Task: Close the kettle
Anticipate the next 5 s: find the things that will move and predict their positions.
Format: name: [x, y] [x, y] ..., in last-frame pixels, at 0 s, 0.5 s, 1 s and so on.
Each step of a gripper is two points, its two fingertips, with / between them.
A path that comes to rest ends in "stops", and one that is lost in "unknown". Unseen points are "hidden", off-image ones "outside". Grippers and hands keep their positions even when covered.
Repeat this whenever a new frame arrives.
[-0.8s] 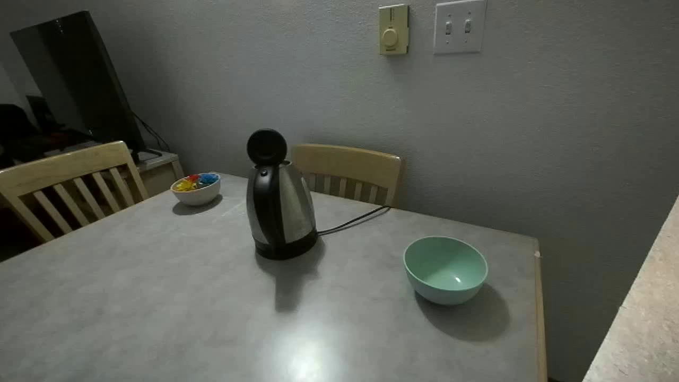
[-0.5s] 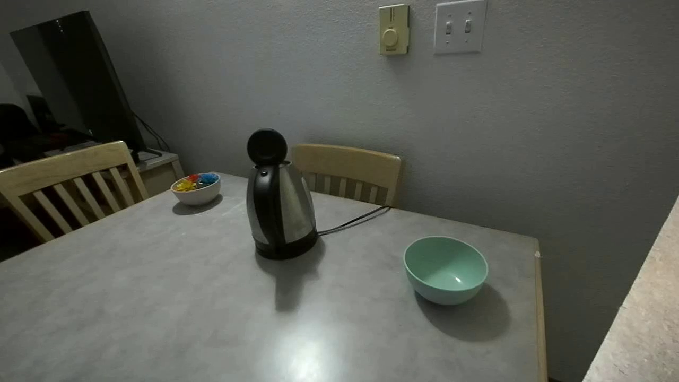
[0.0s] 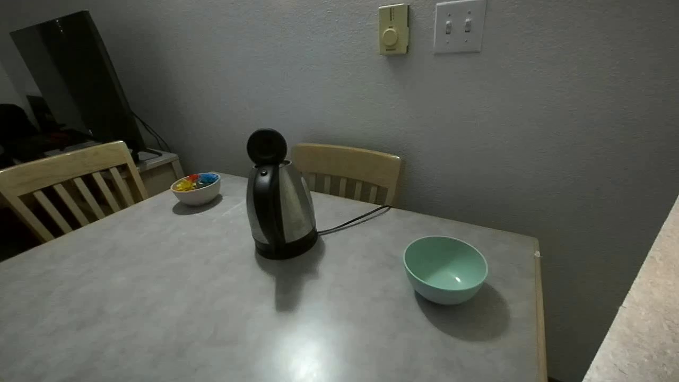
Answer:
gripper: outside outside outside [40, 69]/[5, 63] [77, 90]/[45, 80] [110, 83]/[77, 74] [175, 92]/[149, 83] [202, 88]/[193, 82] [223, 103]/[223, 102] [237, 117]/[236, 117] [243, 124]/[243, 123]

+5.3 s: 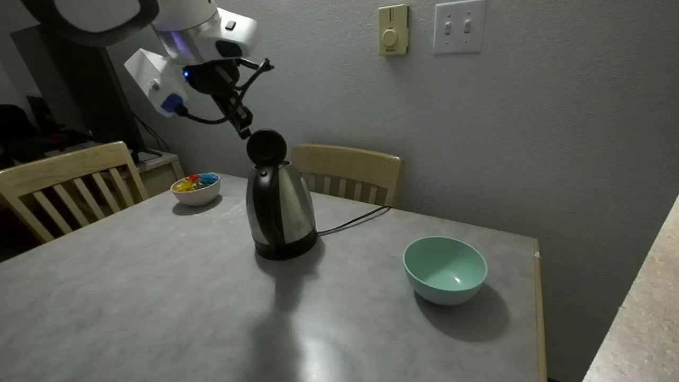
black kettle lid: [266, 146] [266, 146] [266, 146] [266, 146] [266, 146] [266, 146] [269, 155] [272, 162] stops
gripper: [246, 135]/[246, 135] [240, 140]/[240, 140] [252, 122]/[252, 122] [269, 114]/[269, 114] [281, 119]/[281, 118] [271, 127]/[271, 127] [275, 148]/[275, 148] [279, 155]/[279, 155] [277, 146]/[277, 146] [269, 129]/[269, 129] [251, 139]/[244, 134]

